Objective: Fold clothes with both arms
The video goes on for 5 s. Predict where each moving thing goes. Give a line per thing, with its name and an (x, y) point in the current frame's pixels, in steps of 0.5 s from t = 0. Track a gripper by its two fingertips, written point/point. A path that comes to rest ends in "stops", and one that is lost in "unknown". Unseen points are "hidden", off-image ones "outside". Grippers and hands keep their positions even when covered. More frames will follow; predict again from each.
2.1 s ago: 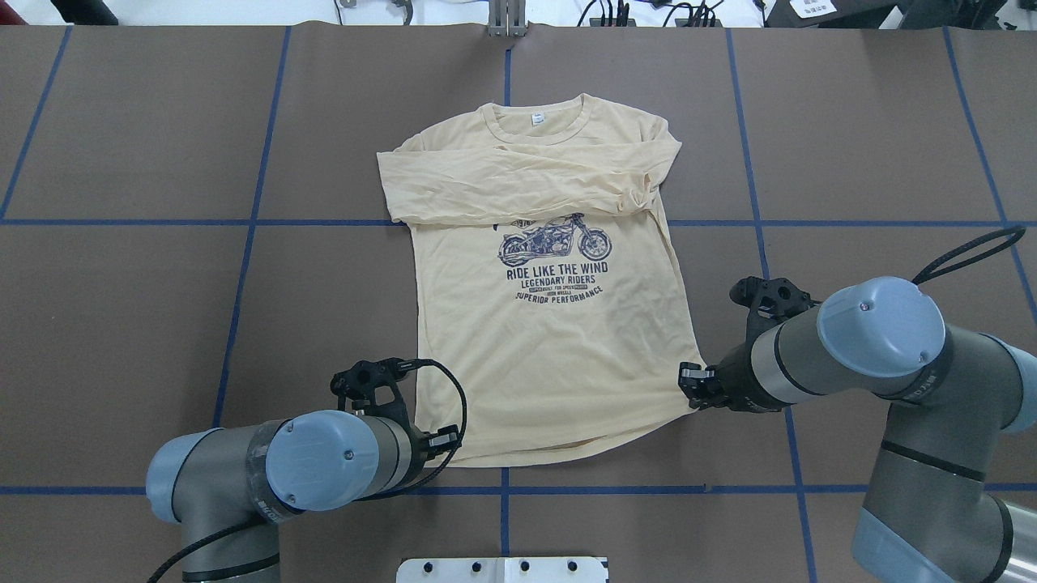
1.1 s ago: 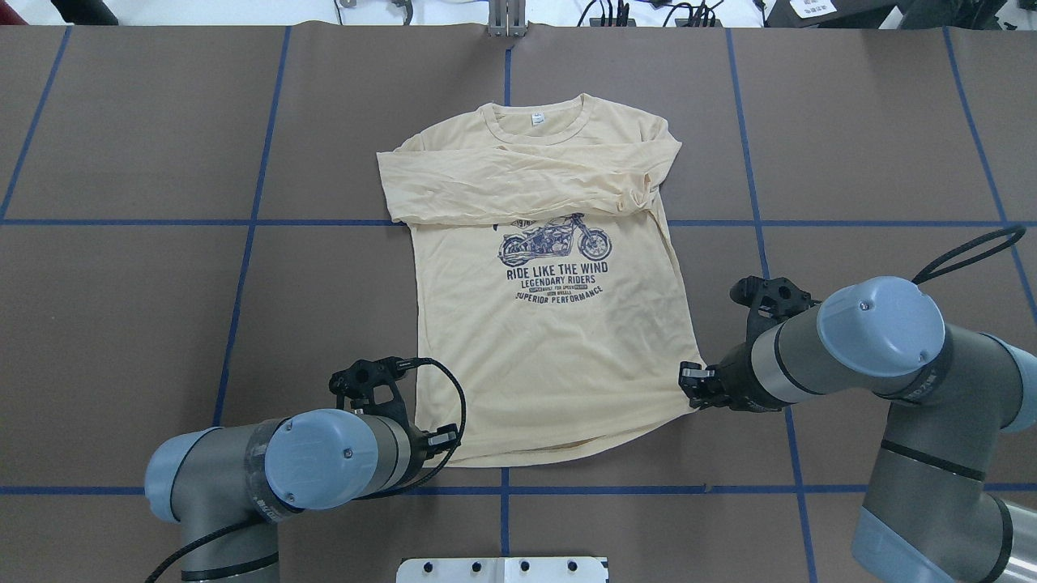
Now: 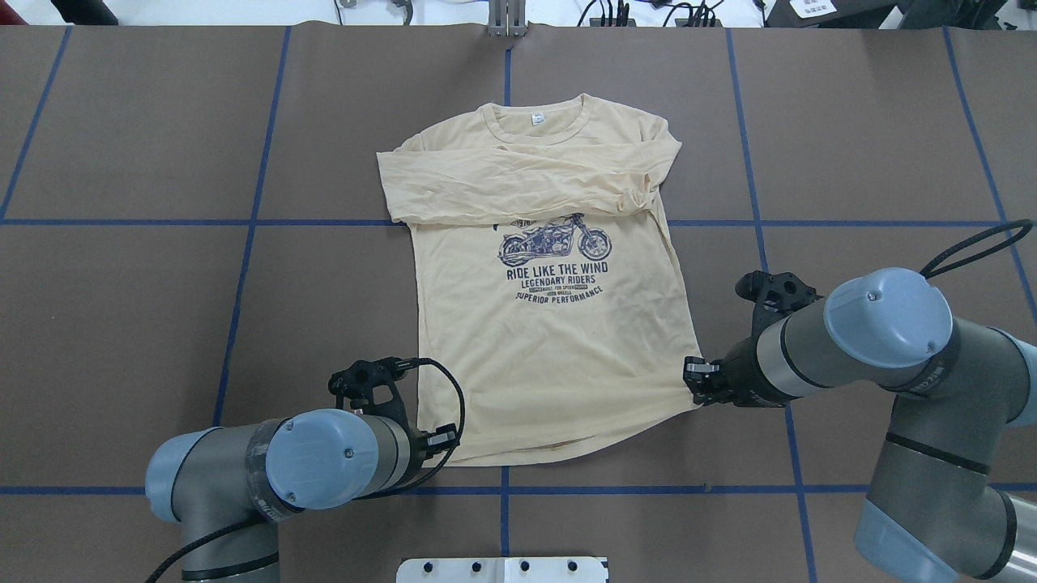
cream printed long-sleeve shirt: (541, 283) (541, 283) (541, 283) (541, 283) (541, 283) (541, 283) (541, 282) (538, 294) (539, 332) (540, 346) (539, 322)
robot's left gripper: (410, 452)/(441, 443) (414, 453)/(439, 446) (417, 454)/(441, 447) (418, 454)/(442, 447) (422, 453)/(440, 448) (431, 450)/(433, 449) (431, 435)/(433, 435) (393, 449)/(395, 449) (381, 483)/(382, 483) (379, 508)/(381, 507) (376, 421)/(378, 420)
robot's right gripper: (697, 397)/(699, 398) (697, 396)/(699, 397) (698, 396)/(699, 396) (698, 395)/(700, 395) (698, 394)/(699, 395) (698, 393)/(700, 394) (696, 394)/(698, 395) (709, 414)/(711, 415) (708, 496)/(710, 497) (709, 519)/(711, 520) (692, 411)/(694, 412)

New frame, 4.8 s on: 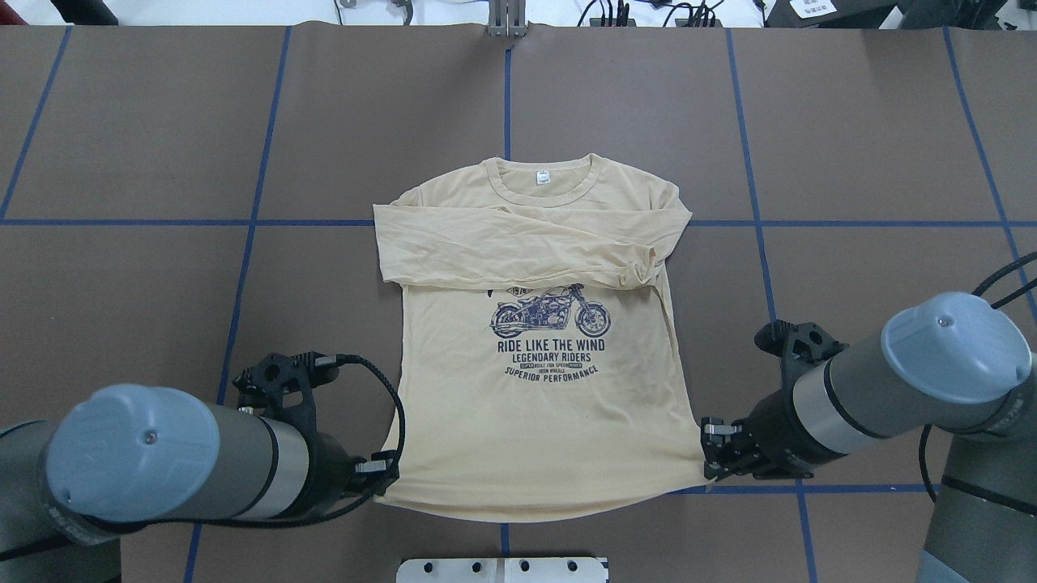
cream printed long-sleeve shirt: (540, 342) (539, 302) (538, 264) (537, 259) (536, 253) (535, 249) (535, 249) (535, 248) (535, 246) (535, 235) (535, 233)
robot's left gripper: (380, 483)/(382, 483) (372, 359)/(374, 359) (377, 273)/(379, 273) (368, 235)/(370, 234) (365, 200)/(366, 200) (383, 187)/(385, 186) (400, 192)/(401, 191) (428, 191)/(429, 190) (418, 174)/(419, 173) (400, 150)/(402, 149) (400, 150)/(401, 149)
robot's right gripper: (707, 474)/(709, 474) (682, 343)/(684, 344) (679, 246)/(680, 247) (681, 213)/(682, 214) (679, 187)/(681, 188) (664, 174)/(666, 175) (643, 186)/(644, 186) (637, 186)/(638, 187) (646, 168)/(648, 169) (651, 162)/(652, 163) (654, 160)/(655, 161)

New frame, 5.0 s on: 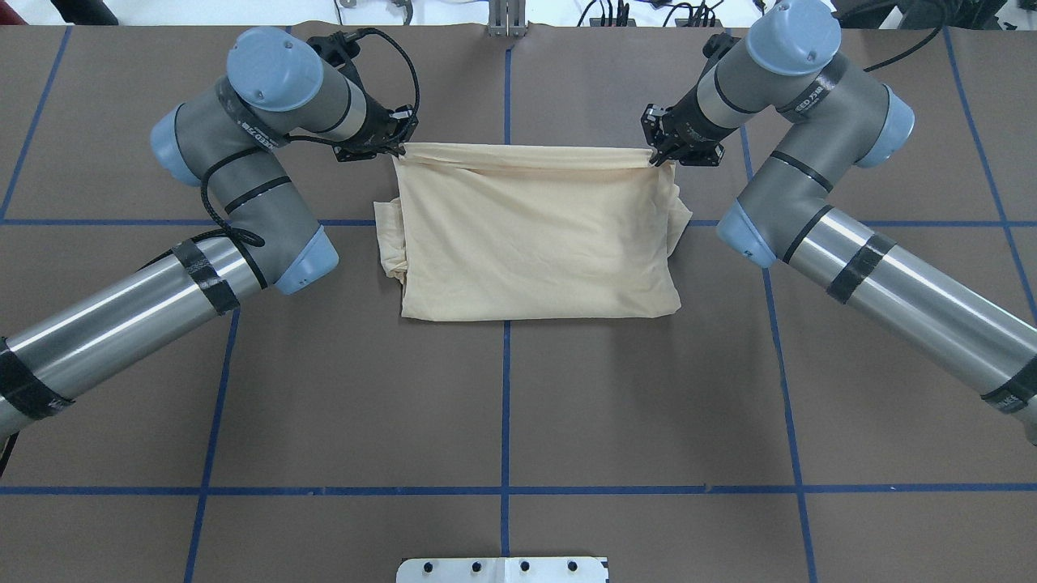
robot's left gripper: (400, 150)/(401, 149) (407, 149)/(408, 149) (403, 149)/(412, 145) (379, 151)/(427, 129) (384, 144)/(436, 122) (387, 147)/(442, 123) (386, 157)/(441, 134) (383, 159)/(438, 136) (377, 164)/(432, 142) stops
robot's right gripper: (654, 160)/(655, 161) (647, 159)/(648, 159) (639, 161)/(641, 162) (625, 144)/(660, 163) (628, 141)/(678, 167) (641, 212)/(693, 235) (639, 267)/(690, 289) (637, 286)/(689, 307) (635, 291)/(681, 308) (652, 299)/(659, 301) (650, 305)/(651, 305)

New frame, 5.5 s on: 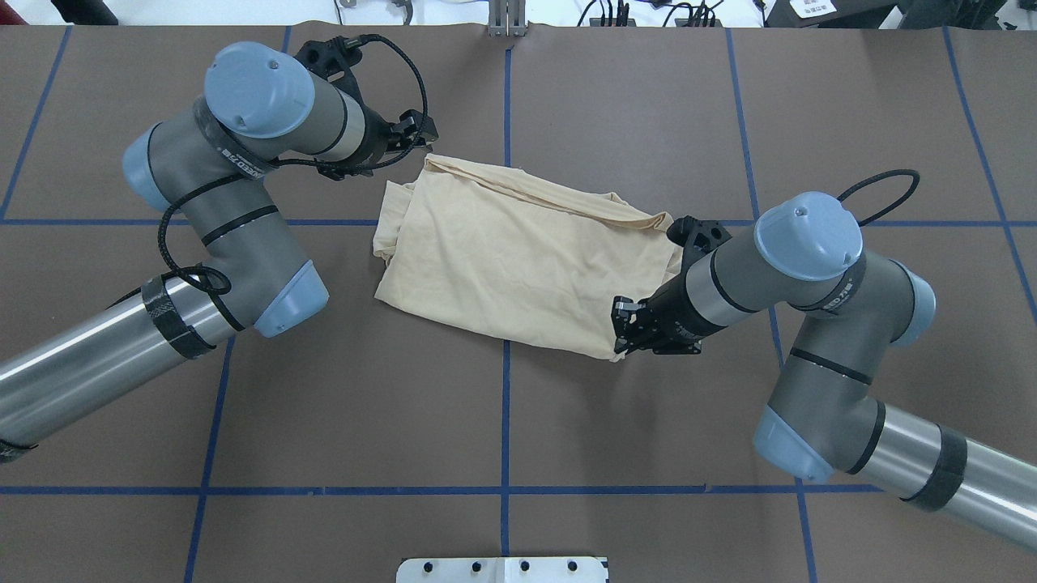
cream printed long-sleeve shirt: (525, 259) (516, 318) (509, 368) (506, 394) stops
robot's left gripper: (373, 168)/(428, 146) (372, 170)/(426, 148) (372, 169)/(427, 147) (375, 169)/(430, 147) (368, 179)/(423, 157) (376, 225)/(431, 204) (388, 272)/(441, 252) (371, 277)/(424, 262) (357, 283)/(409, 269) (355, 286)/(407, 272) (357, 289)/(401, 278)
robot's right gripper: (620, 345)/(621, 346) (559, 436)/(560, 436) (496, 520)/(497, 520) (463, 521)/(486, 529) (460, 436)/(520, 461) (535, 294)/(589, 328) (578, 233)/(628, 269) (583, 229)/(633, 263) (585, 223)/(635, 257) stops

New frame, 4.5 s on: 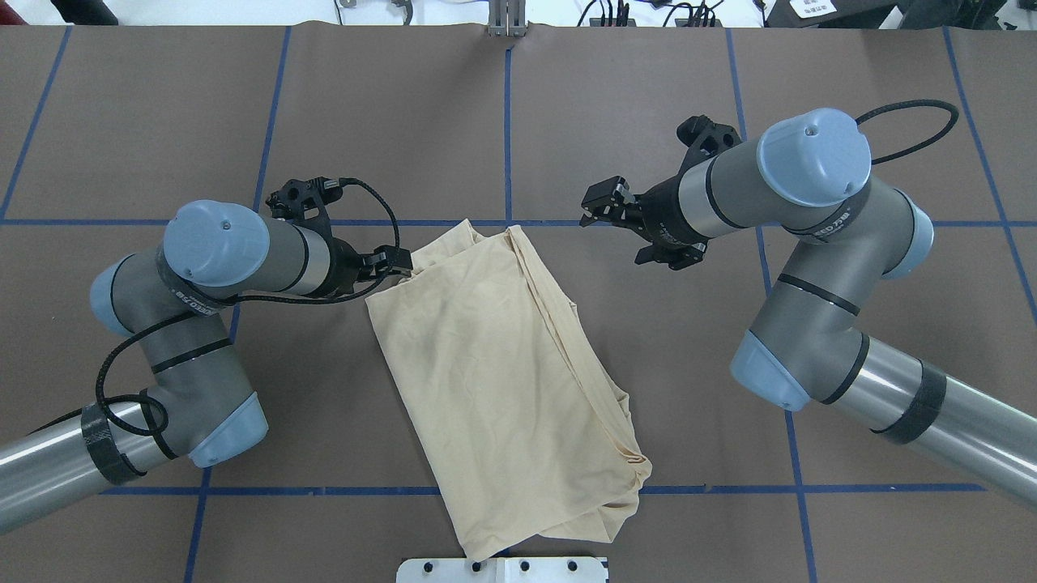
cream printed long-sleeve shirt: (506, 394) (506, 394) (506, 394) (506, 394) (507, 394) (507, 394) (506, 392) (501, 379) (494, 359) (488, 340) (482, 320)
robot's left gripper: (355, 286)/(407, 271) (356, 289)/(402, 277) (363, 293)/(400, 284) (364, 296)/(400, 287) (370, 295)/(401, 287) (384, 293)/(390, 291) (389, 290)/(390, 290) (391, 256)/(393, 255) (410, 208)/(411, 208) (444, 183)/(446, 183) (444, 162)/(445, 161)

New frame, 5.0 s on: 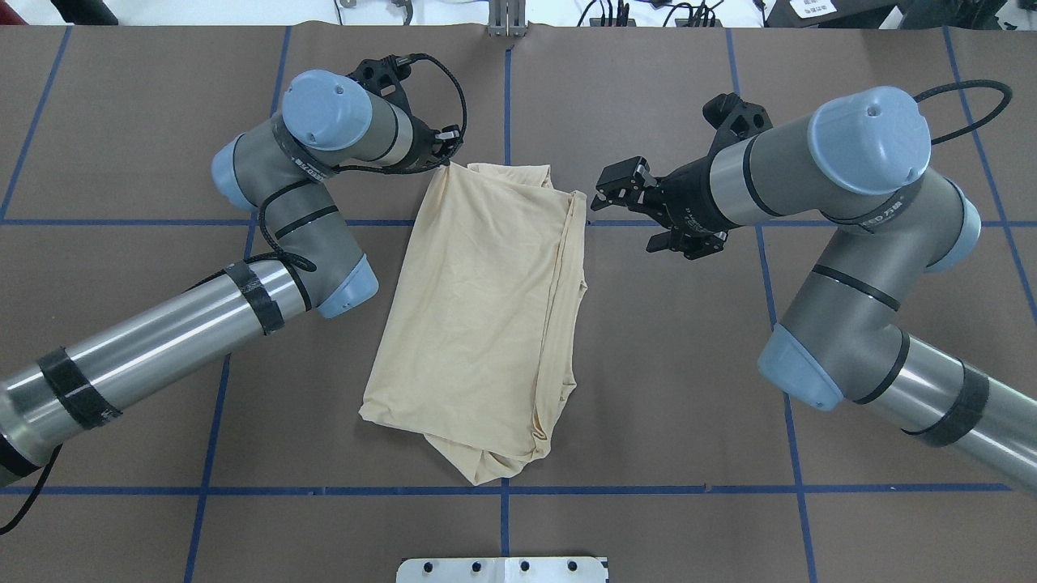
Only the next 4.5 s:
cream printed long-sleeve shirt: (481, 319) (470, 295) (458, 270) (452, 258) stops
robot's left gripper: (445, 160)/(446, 160) (424, 143)/(426, 143) (384, 119)/(386, 118) (324, 126)/(367, 111) (283, 137)/(334, 122) (274, 149)/(326, 134) stops
robot's right gripper: (595, 205)/(646, 243) (595, 205)/(647, 243) (597, 207)/(648, 244) (587, 212)/(638, 249) (573, 239)/(631, 259) (532, 265)/(591, 266) (507, 308)/(565, 299) (514, 328)/(571, 315) (507, 339)/(564, 325) (513, 346)/(570, 330)

